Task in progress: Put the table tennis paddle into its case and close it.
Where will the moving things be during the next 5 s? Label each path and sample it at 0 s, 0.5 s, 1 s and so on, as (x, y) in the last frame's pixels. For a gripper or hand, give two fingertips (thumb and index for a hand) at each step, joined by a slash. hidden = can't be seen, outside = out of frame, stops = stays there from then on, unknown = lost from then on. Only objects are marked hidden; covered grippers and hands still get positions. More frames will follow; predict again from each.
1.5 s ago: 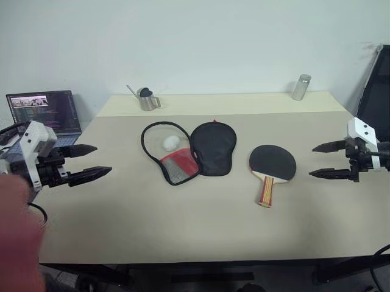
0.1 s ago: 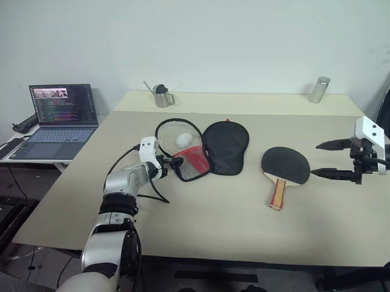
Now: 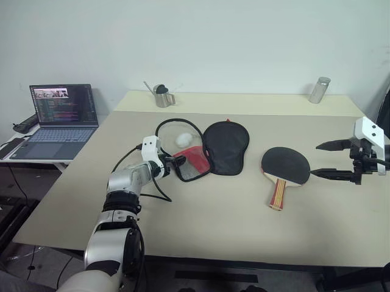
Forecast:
table tennis paddle: (285, 172) (283, 172) (281, 171) (280, 171) (280, 171) (279, 171) (278, 170) (277, 170) (274, 169) (270, 169) (269, 168)
black and red paddle case: (204, 149) (205, 149) (206, 149) (204, 152) (211, 148) (216, 146) (214, 150) (211, 154) (208, 154) (204, 154) (202, 155)
white plush zipper charm: (184, 140) (183, 140) (182, 139) (181, 139) (181, 139) (183, 139) (182, 139) (181, 139) (178, 139) (173, 140) (172, 140)
left gripper: (183, 158)/(186, 159) (185, 160)/(187, 161) (186, 162)/(188, 163) (181, 163)/(183, 164) (188, 158)/(190, 160) (194, 156)/(196, 158) (191, 159)/(196, 162) (184, 159)/(195, 165) (181, 158)/(192, 168) (179, 157)/(189, 170) (174, 158)/(185, 171)
right gripper: (315, 148)/(310, 172) (316, 148)/(310, 172) (317, 148)/(311, 172) (320, 149)/(312, 173) (320, 148)/(313, 172) (320, 147)/(312, 171) (317, 146)/(309, 169) (309, 145)/(300, 167) (286, 156)/(282, 172) (271, 167)/(269, 178) (255, 169)/(256, 178)

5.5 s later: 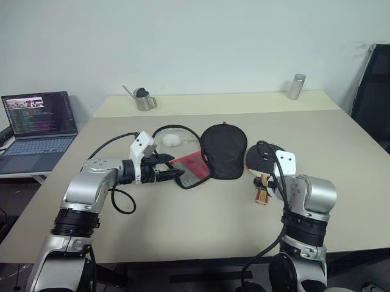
table tennis paddle: (269, 168) (267, 169) (246, 155) (226, 142) (212, 138) (217, 142) (221, 145) (221, 146) (223, 146) (224, 146) (229, 146)
left gripper: (174, 158)/(185, 172) (172, 156)/(183, 169) (169, 155)/(180, 168) (165, 154)/(177, 167) (161, 153)/(174, 167) (161, 154)/(174, 167) (161, 155)/(174, 167) (162, 153)/(175, 166) (144, 141)/(159, 151) (154, 158)/(161, 161) (160, 164)/(159, 179)
right gripper: (255, 180)/(257, 187) (261, 181)/(269, 183) (242, 169)/(250, 170) (223, 156)/(231, 157) (210, 153)/(218, 153) (214, 156)/(222, 156) (218, 158)/(225, 158) (214, 159)/(229, 156) (235, 125)/(233, 132) (244, 146)/(234, 164) (244, 148)/(235, 170)

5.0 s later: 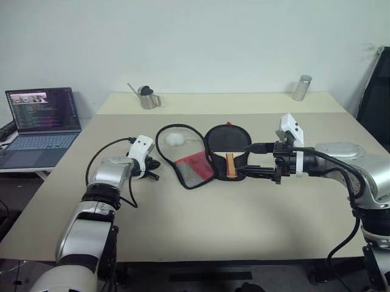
table tennis paddle: (229, 146) (230, 146) (233, 146) (232, 146) (227, 146) (223, 146) (220, 148) (222, 151) (223, 172) (224, 200) (224, 203)
black and red paddle case: (205, 155) (211, 149) (221, 149) (229, 151) (227, 151) (222, 150) (220, 152) (222, 154) (223, 178) (224, 209) (224, 211)
white plush zipper charm: (175, 139) (177, 139) hidden (178, 138) (174, 139) (170, 140) (168, 142) (171, 142) (185, 142) (190, 162) (190, 164)
left gripper: (160, 164)/(159, 179) (188, 155)/(191, 170) (195, 146)/(200, 160) (193, 140)/(202, 152) (181, 149)/(193, 164) (173, 156)/(187, 172) (172, 158)/(185, 174) (174, 159)/(186, 176) (175, 161)/(187, 178) (179, 161)/(189, 178) (180, 159)/(190, 176)
right gripper: (244, 148)/(235, 170) (249, 145)/(239, 166) (254, 147)/(249, 161) (252, 155)/(254, 161) (242, 159)/(247, 165) (229, 160)/(235, 170) (229, 167)/(232, 172) (230, 175)/(233, 178) (234, 207)/(236, 210) (247, 245)/(247, 249) (246, 237)/(247, 242)

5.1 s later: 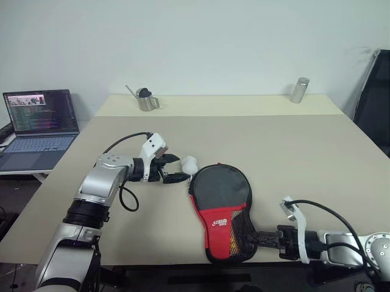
white plush zipper charm: (190, 165) (190, 165) (191, 164) (188, 165) (189, 162) (190, 158) (198, 151) (214, 144) (234, 143) (235, 153) (230, 154)
white handheld controller: hidden hidden hidden hidden hidden hidden hidden (34, 121) (55, 134) (45, 153) (19, 156)
left gripper: (180, 159)/(191, 176) (179, 152)/(192, 166) (181, 147)/(197, 157) (182, 158)/(195, 164) (188, 163)/(196, 169) (192, 161)/(194, 164) (198, 153)/(200, 155) (212, 145)/(215, 147) (232, 143)/(234, 146) (234, 151)/(237, 156) (237, 146)/(238, 165)
right gripper: (246, 236)/(247, 240) (258, 217)/(251, 230) (207, 186)/(209, 189) (200, 199)/(201, 201) (197, 201)/(199, 203) (196, 203)/(197, 205) (193, 206)/(195, 209) (191, 208)/(192, 210) (190, 209)/(191, 211) stops
human hand: outside outside outside outside outside outside outside (40, 132)/(38, 108) (57, 149)/(69, 124) (43, 168)/(67, 143) (11, 170)/(48, 146)

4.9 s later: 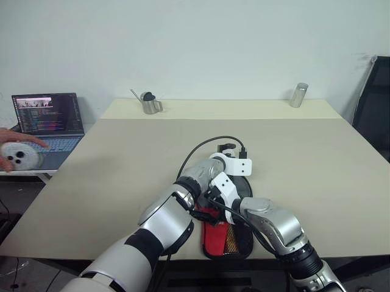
white plush zipper charm: (231, 153) (227, 155) (227, 155) (227, 154) (224, 154) (223, 154) (224, 153) (227, 152) (234, 149) (251, 149) (268, 161)
white handheld controller: (19, 156) hidden hidden hidden hidden (5, 137) (9, 142) (11, 143) (17, 139) (24, 156) (1, 181)
left gripper: (235, 146)/(238, 162) (234, 140)/(236, 164) (216, 144)/(224, 167) (208, 171)/(216, 187) (229, 190)/(233, 195) (233, 194)/(236, 196) (233, 193)/(236, 196) (234, 192)/(237, 195) (236, 193)/(239, 195) stops
right gripper: (189, 211)/(190, 214) (207, 205)/(203, 214) (237, 176)/(226, 196) (239, 147)/(234, 167) (226, 146)/(229, 158) (220, 152)/(225, 160) (218, 155)/(223, 160) (220, 155)/(223, 159) (226, 153)/(228, 156) (243, 155)/(245, 157) (264, 165)/(265, 169)
human hand: (11, 170)/(48, 146) outside outside outside (2, 135)/(20, 137) (2, 141)/(25, 145) (2, 146)/(29, 151) (2, 146)/(33, 151) (2, 142)/(44, 148) (3, 154)/(55, 166) (1, 186)/(20, 192)

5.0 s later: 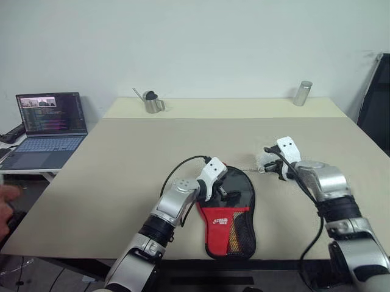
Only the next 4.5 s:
white plush zipper charm: (268, 161) (266, 184) (270, 201) (271, 219) (272, 245) (274, 276) (274, 286) (270, 283) (266, 281) (265, 278)
left gripper: (239, 193)/(241, 195) (241, 192)/(243, 195) (243, 193)/(244, 195) (244, 193)/(246, 195) (244, 194)/(246, 197) (244, 196)/(246, 199) (244, 197)/(245, 200) (244, 196)/(246, 198) (232, 182)/(236, 190) (200, 150)/(208, 172)
right gripper: (264, 165)/(265, 169) (269, 188)/(268, 191) (277, 205)/(275, 209) (280, 221)/(278, 226) (283, 246)/(283, 250) (284, 274)/(285, 279) (284, 285)/(286, 290) (283, 268)/(292, 287) (291, 228)/(302, 258) (311, 174)/(311, 199)

